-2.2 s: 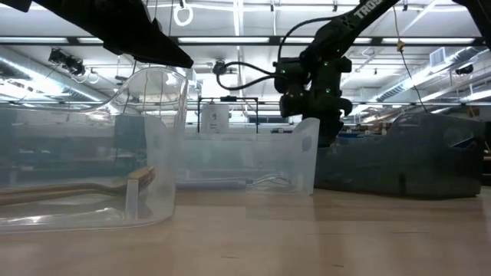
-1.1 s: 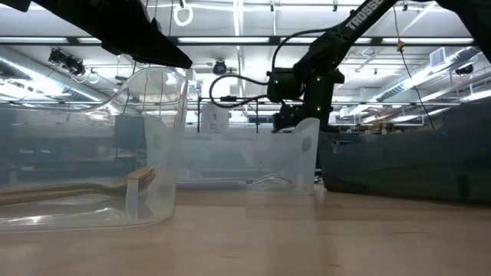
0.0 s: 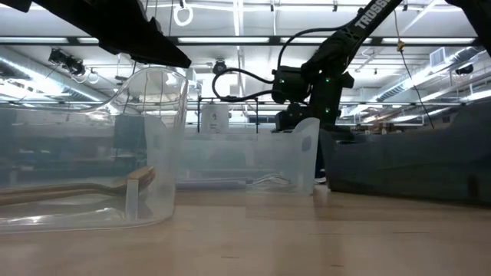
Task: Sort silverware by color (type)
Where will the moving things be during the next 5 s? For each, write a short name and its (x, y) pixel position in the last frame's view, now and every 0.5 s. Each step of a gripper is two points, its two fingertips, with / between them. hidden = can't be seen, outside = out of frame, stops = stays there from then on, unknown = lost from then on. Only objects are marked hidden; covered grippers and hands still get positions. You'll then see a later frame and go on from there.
lavender-handled utensil: hidden hidden hidden (246, 90) (241, 81) (236, 95) (237, 105) (234, 105) (238, 123) (236, 161) (232, 181)
robot's left gripper: (189, 64)/(185, 60) (189, 65)/(184, 61) (188, 69)/(185, 65) (170, 46)/(165, 40) (159, 37)/(150, 28) (159, 35)/(150, 26) (159, 35)/(150, 26) (159, 35)/(150, 26) (160, 33)/(151, 24) (170, 41)/(164, 33) (184, 72)/(183, 67)
robot's right gripper: (306, 185)/(305, 185) (305, 176)/(305, 176) (291, 150)/(291, 150) (266, 102)/(266, 102) (261, 89)/(260, 89) (253, 101)/(252, 101) (259, 116)/(258, 115) (253, 112)/(252, 112) (260, 137)/(259, 137) (262, 132)/(258, 131) (272, 88)/(268, 88)

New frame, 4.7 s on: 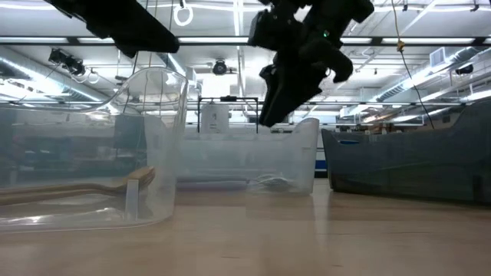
frosted translucent plastic bin: (234, 162) (234, 162) (234, 162) (234, 162) (234, 162) (230, 162) (223, 162) (223, 162) (228, 162) (234, 162) (236, 163)
lavender-handled utensil: (232, 181) (232, 181) (232, 181) (232, 181) (232, 181) (229, 181) (222, 181) (221, 182) (226, 182) (233, 182) (234, 182)
robot's left gripper: (177, 48)/(174, 41) (185, 75)/(184, 70) (191, 78)/(192, 71) (193, 102)/(197, 97) (189, 122)/(194, 117) (180, 136)/(185, 134) (189, 135)/(196, 132) (193, 113)/(199, 111) (182, 134)/(188, 134) (185, 152)/(189, 152) (187, 162)/(185, 164)
robot's right gripper: (268, 125)/(263, 124) (284, 80)/(280, 81) (309, 73)/(305, 77) (331, 81)/(327, 82) (341, 83)/(338, 82) (347, 82)/(344, 81) (348, 77)/(344, 77) (348, 72)/(344, 73) (352, 70)/(346, 72) (352, 69)/(346, 70) (353, 64)/(346, 67)

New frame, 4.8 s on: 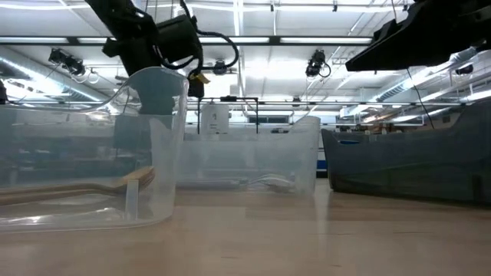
wooden spoon: hidden hidden hidden hidden hidden (196, 140) (194, 88) (189, 41) (138, 44) (88, 48) (59, 62)
robot's left gripper: (185, 154)/(185, 156) (188, 166)/(186, 169) (187, 175)/(184, 179) (179, 184)/(175, 186) (171, 175)/(171, 175) (185, 141)/(185, 141) (187, 94)/(187, 94) (186, 46)/(186, 46) (137, 26)/(137, 25) (59, 49)/(59, 48) outside
robot's right gripper: (353, 66)/(346, 68) (352, 62)/(345, 65) (352, 60)/(345, 63) (353, 59)/(346, 63) (351, 60)/(344, 63) (351, 60)/(345, 63) (351, 58)/(344, 62) (351, 59)/(345, 63) (351, 58)/(345, 63) (352, 56)/(345, 61) (341, 45)/(335, 50)

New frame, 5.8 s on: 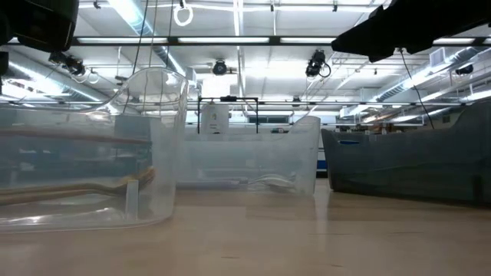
wooden spoon: (42, 135) (42, 178) stops
robot's left gripper: outside outside (82, 85)/(82, 76) (116, 99)/(118, 97) (134, 112)/(137, 112) (149, 144)/(150, 144) (159, 158)/(164, 158) (153, 163)/(167, 163) (152, 174)/(164, 174) (151, 179)/(158, 179) (152, 181)/(153, 181)
robot's right gripper: (338, 43)/(332, 48) (342, 40)/(335, 46) (347, 43)/(339, 50) (355, 38)/(344, 47) (355, 38)/(344, 47) (355, 38)/(344, 46) (355, 38)/(344, 46) (354, 34)/(343, 43) (357, 28)/(345, 37) (357, 25)/(346, 35) (359, 24)/(347, 34)

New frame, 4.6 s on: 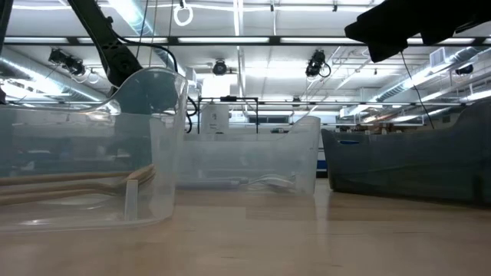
iridescent metal spoon: hidden hidden hidden hidden hidden (232, 110) (244, 95) (267, 89) (278, 87) (286, 85) (300, 83)
robot's left gripper: (151, 180)/(155, 180) (154, 179)/(155, 179) (159, 173)/(160, 173) (178, 165)/(179, 165) (202, 141)/(203, 141) (223, 113)/(224, 113) (234, 99)/(233, 99) (261, 88)/(261, 89) (281, 88)/(280, 90) (287, 81)/(287, 83) (289, 80)/(288, 83)
robot's right gripper: (357, 25)/(346, 35) (360, 24)/(347, 34) (359, 24)/(347, 35) (356, 29)/(345, 39) (343, 54)/(339, 63) (338, 61)/(335, 67) (296, 52)/(297, 62) (291, 66)/(294, 83) (288, 81)/(290, 96) (289, 92)/(290, 97) (289, 92)/(289, 93)

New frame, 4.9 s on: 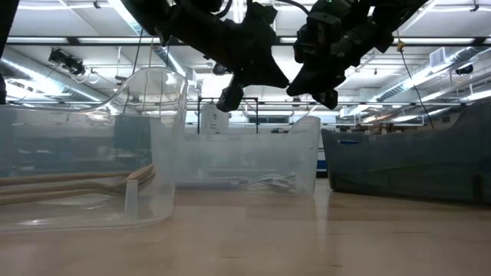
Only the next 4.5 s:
iridescent metal spoon: (293, 84) (328, 82) (392, 86) (425, 95) (427, 112) hidden hidden hidden hidden hidden
robot's left gripper: (288, 80)/(287, 83) (294, 58)/(294, 69) (279, 51)/(276, 55) (253, 84)/(251, 87) (243, 90)/(243, 91) (235, 109)/(236, 109) (220, 127)/(222, 127) (204, 150)/(206, 151) (200, 160)/(196, 165) (203, 172)/(198, 181)
robot's right gripper: (288, 92)/(288, 92) (316, 96)/(316, 96) (386, 100)/(386, 100) (436, 100)/(436, 100) (422, 129)/(422, 130) (426, 143)/(425, 145) (431, 126)/(428, 132) (435, 81)/(432, 91) (415, 50)/(411, 60) (411, 47)/(407, 58)

